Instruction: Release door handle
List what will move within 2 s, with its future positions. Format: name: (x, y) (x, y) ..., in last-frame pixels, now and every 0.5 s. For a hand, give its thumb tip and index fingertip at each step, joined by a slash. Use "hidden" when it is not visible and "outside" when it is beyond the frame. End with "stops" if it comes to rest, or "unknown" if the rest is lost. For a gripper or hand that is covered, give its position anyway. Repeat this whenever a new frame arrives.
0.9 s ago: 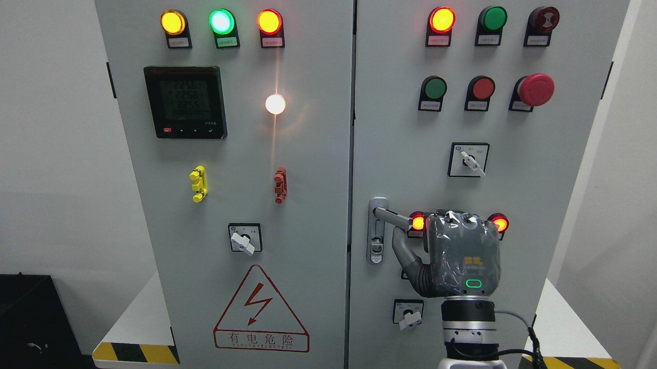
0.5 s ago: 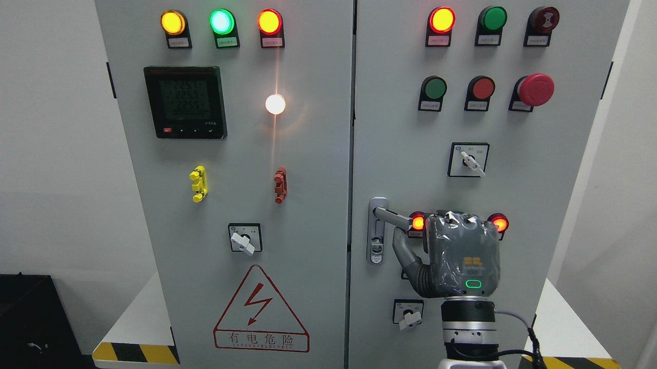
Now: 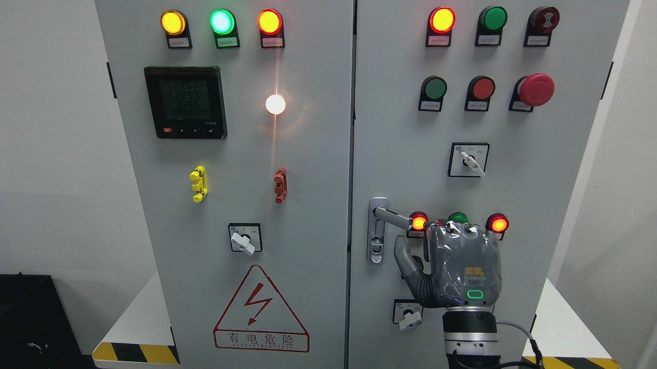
grey five-fingered robot hand: (400, 237)/(428, 225) (404, 274)/(431, 259) (421, 291)/(442, 265) (436, 300)/(458, 240) (450, 298)/(478, 231)

